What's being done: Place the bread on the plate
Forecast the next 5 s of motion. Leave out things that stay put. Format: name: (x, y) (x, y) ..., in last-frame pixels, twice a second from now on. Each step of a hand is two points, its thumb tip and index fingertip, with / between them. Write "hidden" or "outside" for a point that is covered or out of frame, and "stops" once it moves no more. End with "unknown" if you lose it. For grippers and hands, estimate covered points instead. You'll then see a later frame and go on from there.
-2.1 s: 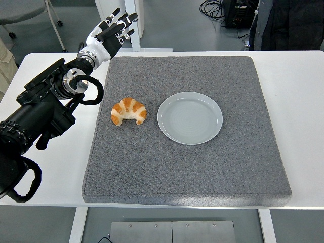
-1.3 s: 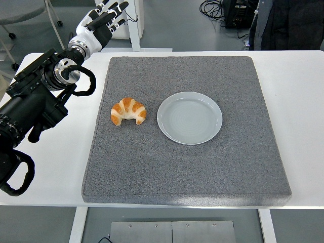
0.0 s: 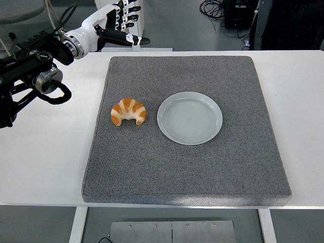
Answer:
croissant: (129, 110) (129, 110) (129, 110) (129, 110) (129, 110) (130, 110) (131, 107) (130, 99) (132, 68) (144, 40) (175, 33)
white five-fingered robot hand: (149, 41)/(137, 0) (136, 75)/(135, 24) (132, 104)/(142, 57) (127, 120)/(144, 77) (126, 123)/(142, 81) (131, 123)/(147, 84) (133, 120)/(149, 89) (134, 110)/(146, 93) (137, 81)/(149, 62) (148, 53)/(163, 34) (178, 46)/(194, 27)

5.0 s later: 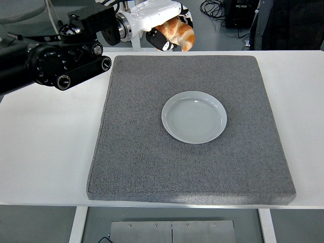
croissant: (174, 33) (199, 45) (195, 57) (195, 82) (190, 111) (187, 116) stops
white five-fingered robot hand: (177, 46)/(193, 27) (201, 56)/(218, 38) (196, 69)/(213, 52) (196, 92)/(213, 77) (190, 119)/(207, 106) (187, 125)/(204, 113) (188, 124)/(213, 102) (196, 121)/(233, 87) (220, 89)/(251, 39) (208, 46)/(216, 4) (181, 20)/(168, 0)

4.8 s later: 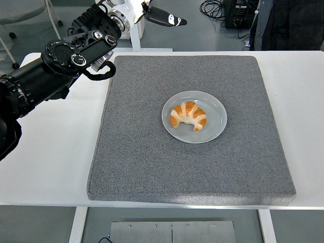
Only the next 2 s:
white five-fingered robot hand: (186, 23)/(177, 0) (175, 17)/(158, 0) (161, 14)/(139, 1) (147, 19)/(128, 7) (144, 25)/(126, 16)
human hand: outside outside (35, 32)/(40, 37) (57, 33)/(60, 37) (56, 36)/(60, 40)

